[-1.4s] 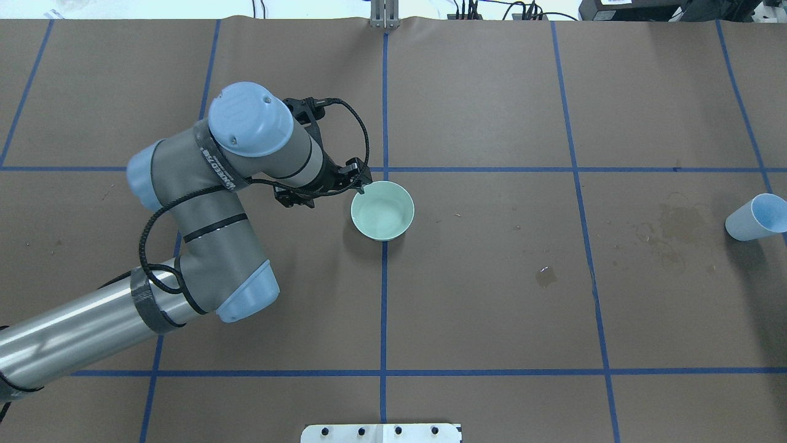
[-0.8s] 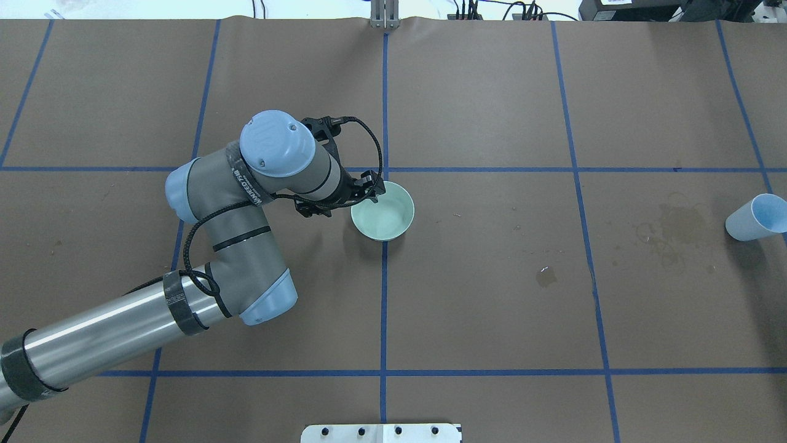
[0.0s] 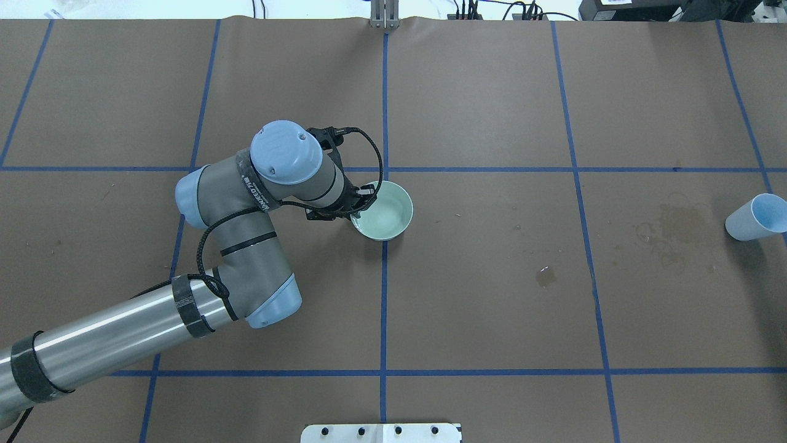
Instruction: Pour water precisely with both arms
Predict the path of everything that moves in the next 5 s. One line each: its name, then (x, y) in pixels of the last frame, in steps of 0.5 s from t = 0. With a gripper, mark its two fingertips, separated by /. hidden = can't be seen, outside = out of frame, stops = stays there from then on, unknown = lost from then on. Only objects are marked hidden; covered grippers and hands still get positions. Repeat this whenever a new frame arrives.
pale green bowl: (382, 210) (396, 200) (321, 173) (237, 145) (175, 157) (119, 183) (79, 203) (76, 210) (80, 215) stops
robot's left gripper: (347, 215)/(358, 212) (365, 208)/(366, 208) (336, 162)/(337, 162) (221, 143)/(222, 143) (112, 149)/(113, 149) (67, 188)/(67, 189) (53, 203)/(54, 203) (45, 210)/(49, 210) (28, 208)/(57, 210) (5, 185)/(47, 188) outside

